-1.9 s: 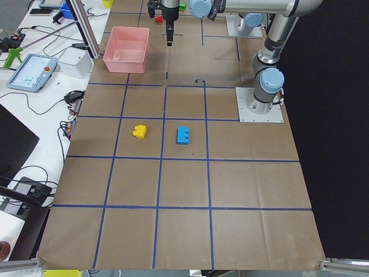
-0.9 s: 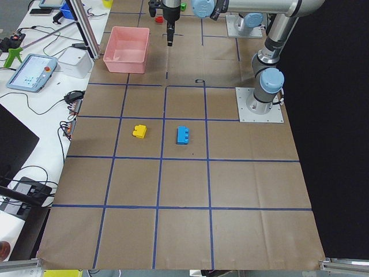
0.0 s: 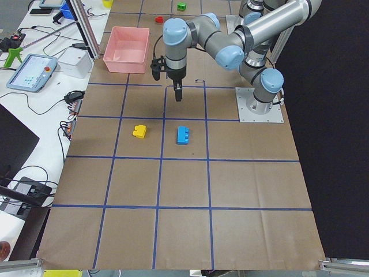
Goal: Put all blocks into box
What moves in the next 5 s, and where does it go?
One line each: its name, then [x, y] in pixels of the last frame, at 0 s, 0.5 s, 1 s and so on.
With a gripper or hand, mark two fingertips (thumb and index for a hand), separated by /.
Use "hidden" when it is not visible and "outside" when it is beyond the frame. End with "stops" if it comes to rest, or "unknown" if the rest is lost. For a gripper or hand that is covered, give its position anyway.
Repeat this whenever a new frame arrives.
robot's left gripper: [179, 100]/[177, 85] [188, 119]/[188, 102] [183, 118]/[195, 105] [176, 118]/[194, 114] [177, 119]/[195, 119] [175, 126]/[191, 127] [174, 131]/[190, 132] [175, 131]/[191, 133] stops
robot's right gripper: outside outside outside outside outside outside [179, 3]/outside [179, 7]/[181, 1] [180, 8]/[182, 2] stops

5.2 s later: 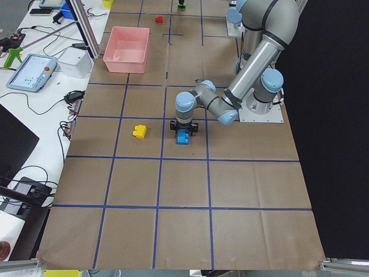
blue toy block: [183, 135] [181, 136] [179, 136] [174, 132] [166, 123] [157, 112] [142, 92] [129, 72] [129, 66] [129, 60] [129, 54]
green toy block: [182, 6] hidden hidden hidden hidden [129, 40] [129, 49] [128, 57] stops
robot's left gripper: [177, 132]/[192, 134] [178, 134]/[189, 135] [175, 134]/[186, 136] [169, 131]/[180, 131] [158, 121]/[171, 120] [149, 112]/[160, 108] [132, 99]/[141, 92] [122, 77]/[126, 68] [124, 54]/[125, 46] [126, 53]/[127, 45] [124, 58]/[125, 51]
robot's right gripper: [182, 8]/[184, 4] outside outside outside [128, 21]/[127, 18] [131, 41]/[129, 39] [131, 39]/[129, 35] [135, 18]/[133, 12] outside [149, 4]/outside [154, 17]/[154, 9]

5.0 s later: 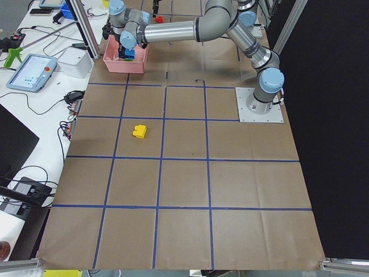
red toy block: [159, 20] hidden hidden hidden [152, 14] [138, 15] [125, 30] [128, 39] [131, 47] stops
robot's left gripper: [124, 59]/[125, 51] [121, 56]/[123, 45] [116, 54]/[117, 42] [110, 80]/[113, 67] [111, 108]/[118, 94] [115, 115]/[130, 107] [124, 120]/[142, 120] [129, 122]/[145, 126] [130, 127]/[145, 131] [132, 130]/[147, 133] [135, 130]/[150, 133]
robot's right gripper: [154, 17]/[154, 10] [159, 22]/[159, 15] [161, 23]/[161, 16] [160, 22]/[160, 19] [155, 15]/[155, 12] [140, 17]/[140, 15] [128, 32]/[129, 30] [129, 35]/[130, 33] [130, 36]/[131, 32] [138, 26]/[139, 21] [156, 11]/[156, 4]

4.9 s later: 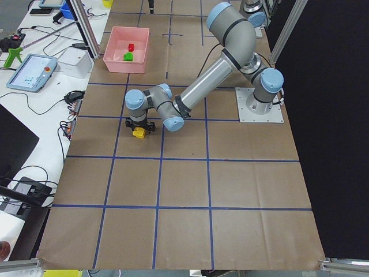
yellow toy block: [140, 132] [140, 132] [138, 129] [130, 115] [122, 102] [121, 79] [121, 54] [127, 46] [130, 51] [133, 55] [139, 55]
human hand: outside outside outside outside [30, 21]/[35, 14] [25, 24]/[30, 18] [19, 27]/[24, 23] [11, 36]/[16, 33] [6, 40]/[12, 37] [3, 41]/[10, 38] [3, 41]/[9, 38]
robot's left gripper: [134, 130]/[150, 133] [135, 131]/[148, 133] [135, 131]/[145, 133] [128, 128]/[139, 129] [117, 107]/[129, 107] [109, 74]/[119, 70] [114, 55]/[120, 49] [125, 50]/[128, 43] [129, 54]/[131, 48] [125, 51]/[128, 42] [124, 47]/[127, 36]
robot's right gripper: [151, 15]/[152, 8] [164, 5]/outside [175, 1]/outside outside outside outside outside outside outside outside outside

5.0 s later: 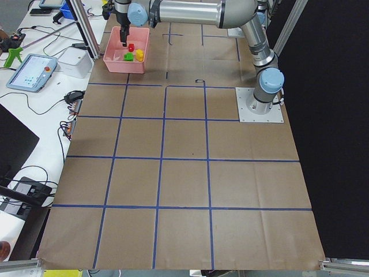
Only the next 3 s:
robot's left gripper: [125, 47]/[128, 36] [150, 47]/[152, 36] [168, 49]/[170, 37] stops

